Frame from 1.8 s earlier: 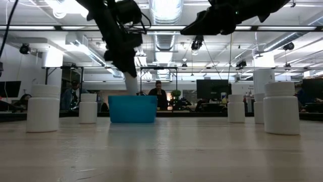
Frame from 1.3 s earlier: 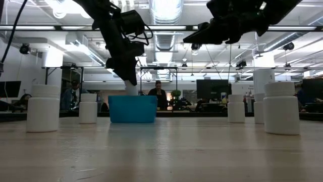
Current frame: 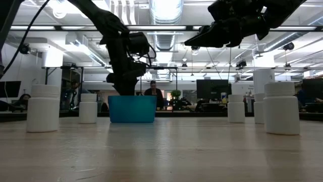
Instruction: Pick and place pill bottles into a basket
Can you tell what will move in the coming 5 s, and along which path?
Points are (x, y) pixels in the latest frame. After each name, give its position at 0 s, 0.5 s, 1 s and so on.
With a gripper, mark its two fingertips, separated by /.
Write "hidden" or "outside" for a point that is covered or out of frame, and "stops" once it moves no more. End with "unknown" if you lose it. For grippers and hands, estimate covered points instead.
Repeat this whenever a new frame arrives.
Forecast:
robot's left gripper: (126, 101)/(130, 101) (128, 100)/(131, 100) (127, 100)/(132, 100) (132, 86)/(137, 86) (136, 65)/(140, 61) (129, 54)/(130, 49) (107, 64)/(103, 63) (97, 80)/(91, 81) (98, 81)/(93, 83) (91, 84)/(86, 84) (91, 91)/(85, 92)

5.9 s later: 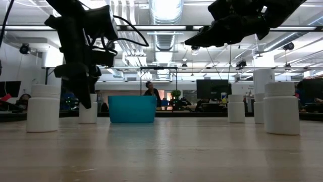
white pill bottle: (88, 109) (87, 103) (98, 77) (127, 30) (151, 11) (160, 8) (150, 22) (134, 57) (127, 85) (123, 89) hidden
robot's left gripper: (92, 101)/(87, 103) (89, 101)/(86, 102) (94, 78)/(91, 76) (127, 21)/(126, 11) (149, 11)/(150, 0) (157, 8)/outside (145, 33)/(147, 26) (130, 57)/(132, 55) (126, 79)/(127, 80) (122, 83)/(123, 84) (123, 87)/(123, 88)
robot's right gripper: (189, 42)/(185, 43) (189, 42)/(185, 43) (189, 29)/(183, 31) (186, 9)/(180, 8) (180, 6)/(177, 1) (179, 5)/outside (179, 6)/(178, 0) (179, 5)/(179, 1) (182, 18)/(180, 16) (194, 30)/(187, 35) (209, 16)/(207, 17)

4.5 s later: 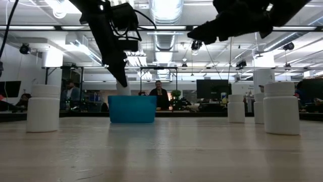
robot's left gripper: (122, 83)/(123, 84) (123, 87)/(123, 88) (124, 98)/(123, 99) (123, 99)/(123, 100) (125, 104)/(125, 106) (121, 105)/(121, 107) (122, 101)/(123, 103) (122, 90)/(123, 90) (119, 72)/(116, 69) (103, 64)/(93, 58) (78, 75)/(58, 70)
robot's right gripper: (194, 30)/(187, 35) (209, 16)/(207, 17) (223, 5)/(223, 5) (221, 5)/(221, 5) stops

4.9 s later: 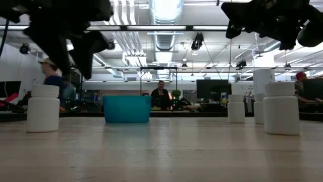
white pill bottle: (43, 109) (43, 109) (43, 109) (43, 109) (43, 109) (53, 101) (81, 83) (105, 70) (116, 79) (120, 92) hidden
robot's left gripper: (86, 71)/(68, 66) (70, 79)/(47, 75) (58, 87)/(32, 85) (56, 98)/(31, 98) (57, 98)/(34, 98) (55, 95)/(37, 94) (83, 74)/(70, 73) (113, 62)/(106, 60) (122, 70)/(118, 69) (123, 88)/(119, 88) (123, 96)/(119, 97)

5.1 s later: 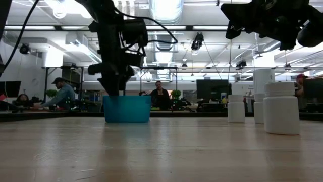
robot's left gripper: (120, 98)/(116, 99) (120, 103)/(116, 104) (119, 103)/(114, 104) (117, 104)/(112, 105) (118, 102)/(113, 103) (114, 105)/(109, 105) (114, 105)/(109, 106) (115, 103)/(109, 104) (126, 87)/(122, 87) (153, 27)/(152, 22) (143, 32)/(141, 26)
robot's right gripper: (221, 8)/(221, 8) (220, 8)/(220, 8) (220, 8)/(220, 8) (220, 8)/(220, 8) (220, 8)/(220, 8) (220, 8)/(220, 8) (220, 8)/(220, 8) (220, 8)/(220, 8) (220, 10)/(220, 10) (217, 23)/(217, 23) (218, 42)/(218, 42)

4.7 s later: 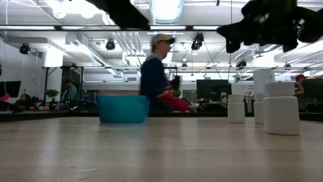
white pill bottle: (236, 109) (236, 109) (236, 109) (236, 109) (236, 109) (236, 109) (236, 109) (232, 106) (215, 95) (198, 88) (177, 83)
robot's left gripper: (147, 26)/(146, 20) (139, 32)/(137, 27) (136, 27)/(135, 20) (132, 26)/(130, 19) (123, 20)/(120, 12) (123, 22)/(120, 14) (123, 23)/(120, 15) (124, 23)/(121, 15) (124, 18)/(121, 9) stops
robot's right gripper: (216, 30)/(216, 30) (224, 43)/(224, 43) (233, 61)/(232, 61) (236, 62)/(229, 65) (240, 85)/(231, 88) (238, 100)/(228, 103) (236, 111)/(227, 113) (236, 111)/(229, 112) (208, 91)/(203, 92) (196, 92)/(192, 93) (174, 81)/(171, 82)

